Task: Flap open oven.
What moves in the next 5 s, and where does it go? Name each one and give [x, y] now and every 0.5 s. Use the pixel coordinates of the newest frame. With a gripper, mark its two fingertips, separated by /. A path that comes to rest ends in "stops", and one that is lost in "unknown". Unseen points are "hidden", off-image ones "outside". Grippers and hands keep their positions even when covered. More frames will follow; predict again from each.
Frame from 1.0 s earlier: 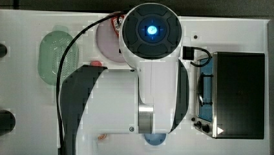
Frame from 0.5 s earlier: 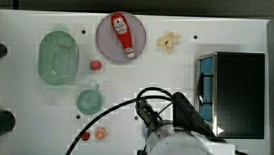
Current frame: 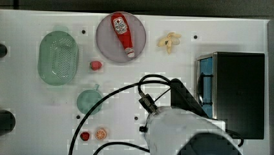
blue oven door with black handle: [206, 89] [206, 89] [206, 89] [206, 89] [206, 89] [206, 89] [206, 89] [206, 89] [202, 89] [191, 89] [184, 88]
gripper: [162, 121]/[152, 108] [163, 119]/[156, 111] [184, 110]/[177, 105] [211, 104]/[203, 100] [218, 97]/[210, 95] [212, 94]/[205, 93] [214, 93]/[207, 92] [212, 91]/[205, 91] [199, 89]/[192, 89] [181, 89]/[174, 89] [169, 92]/[165, 93]

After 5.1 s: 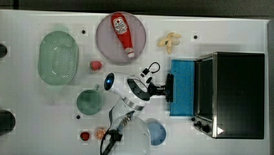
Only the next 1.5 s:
gripper: [168, 92]/[163, 93] [167, 91]/[163, 92] [158, 88]/[153, 85] [150, 78]/[143, 72]

